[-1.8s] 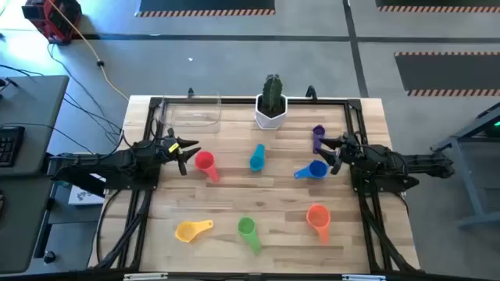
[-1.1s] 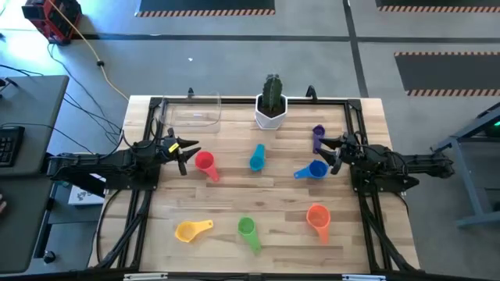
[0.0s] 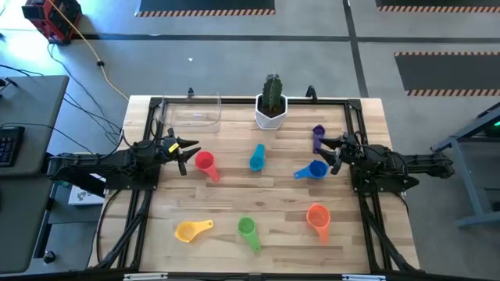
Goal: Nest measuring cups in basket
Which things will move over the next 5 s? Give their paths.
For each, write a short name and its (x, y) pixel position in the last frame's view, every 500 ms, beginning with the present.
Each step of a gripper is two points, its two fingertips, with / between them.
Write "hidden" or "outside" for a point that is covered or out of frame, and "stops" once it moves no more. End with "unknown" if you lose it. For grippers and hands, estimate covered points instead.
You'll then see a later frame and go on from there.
robot's right gripper: (315, 148)/(319, 140) (315, 148)/(319, 140) (315, 148)/(319, 140) (315, 148)/(319, 140) (315, 148)/(319, 140) (316, 148)/(319, 140) (320, 139)/(322, 134) (342, 122)/(341, 117) (333, 127)/(334, 124) (310, 163)/(317, 159) (311, 194)/(319, 188)

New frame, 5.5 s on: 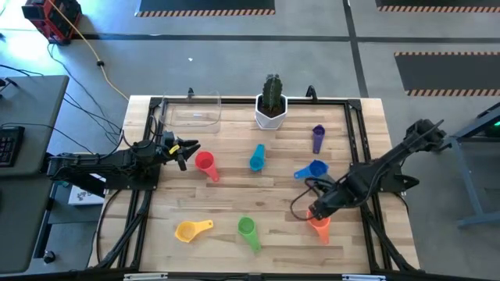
orange measuring cup: (319, 221) (318, 221) (318, 221) (317, 222) (290, 201) (273, 192) (272, 197) (275, 198) stops
robot's right gripper: (319, 209)/(329, 202) (320, 214)/(331, 207) (321, 214)/(326, 211) (321, 212)/(321, 212) (295, 189)/(296, 189) (271, 174)/(271, 174) (277, 186)/(277, 186) (280, 185)/(280, 185) (282, 187)/(282, 187) stops

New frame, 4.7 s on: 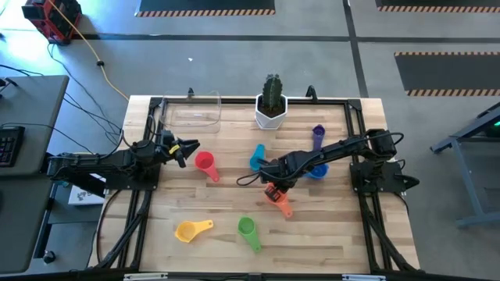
red measuring cup: (206, 165) (206, 165) (206, 165) (206, 165) (206, 165) (206, 165) (206, 165) (207, 166) (213, 168) (219, 170) (218, 174)
robot's left gripper: (198, 142)/(200, 145) (198, 142)/(200, 145) (198, 142)/(200, 145) (196, 142)/(198, 144) (192, 145)/(195, 146) (192, 156)/(196, 157) (194, 158)/(198, 159) (195, 160)/(199, 161) (199, 160)/(199, 160) (212, 163)/(213, 163) (211, 162)/(211, 162)
robot's right gripper: (281, 188)/(283, 186) (280, 190)/(285, 186) (279, 189)/(284, 186) (279, 177)/(284, 174) (269, 160)/(275, 156) (266, 155)/(270, 150) (266, 150)/(271, 145) (266, 149)/(271, 144) (266, 149)/(271, 144) (267, 157)/(271, 152) (254, 166)/(259, 162)

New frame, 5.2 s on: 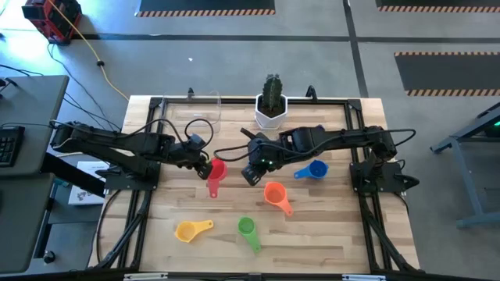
red measuring cup: (216, 176) (214, 181) (217, 181) (223, 177) (228, 176) (231, 175) (234, 178) (239, 182) (251, 187) (264, 188) (271, 191)
robot's left gripper: (211, 163)/(211, 163) (209, 169)/(209, 169) (217, 165)/(217, 165) (222, 161)/(222, 162) (226, 160)/(226, 161) (229, 160)/(229, 160) (229, 162)/(231, 165) (230, 162)/(232, 168) (230, 164)/(232, 170) (230, 165)/(232, 171) (231, 160)/(233, 166)
robot's right gripper: (250, 168)/(255, 164) (239, 170)/(243, 166) (236, 167)/(243, 162) (235, 167)/(243, 162) (235, 168)/(243, 163) (241, 164)/(242, 164) (242, 165)/(242, 165) (246, 167)/(246, 167) (255, 173)/(255, 173) (268, 170)/(268, 170) (279, 163)/(279, 163)

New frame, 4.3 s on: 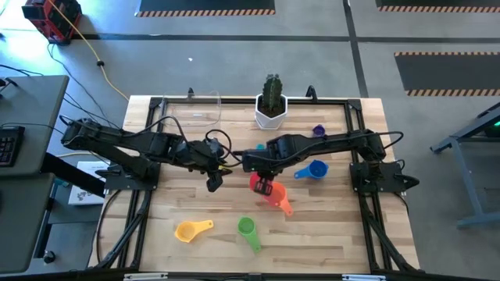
red measuring cup: (262, 187) (269, 190) (276, 192) stops
robot's left gripper: (230, 165)/(232, 171) (231, 162)/(233, 167) (231, 160)/(233, 165) (231, 160)/(233, 165) (231, 160)/(233, 165) (231, 160)/(233, 165) (231, 160)/(233, 165) (231, 154)/(233, 160) (230, 140)/(233, 146) (229, 133)/(231, 139) (230, 131)/(232, 136)
robot's right gripper: (263, 173)/(263, 173) (274, 163)/(274, 163) (279, 170)/(279, 170) (278, 181)/(278, 181) (278, 181)/(278, 181) (277, 182)/(277, 182) (276, 183)/(277, 180) (276, 179)/(279, 176) (292, 180)/(296, 179) (319, 173)/(323, 173) (330, 167)/(335, 168)

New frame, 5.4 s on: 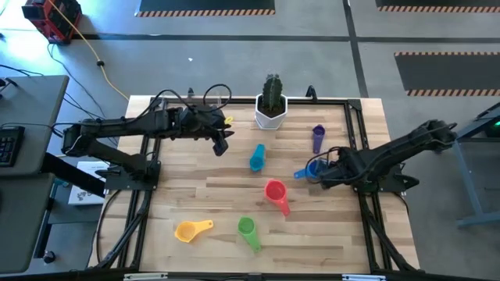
blue measuring cup: (313, 170) (313, 170) (313, 170) (313, 168) (311, 170) (312, 175) (310, 175) (310, 176) (310, 177) (307, 174) (295, 171)
robot's right gripper: (332, 171)/(336, 172) (325, 172)/(328, 173) (325, 170)/(329, 172) (327, 169)/(328, 169) (325, 169)/(325, 169) (326, 171)/(326, 171) (324, 173)/(324, 173) (321, 171)/(326, 172) (320, 173)/(325, 174) (320, 172)/(321, 172) (302, 160)/(302, 160)

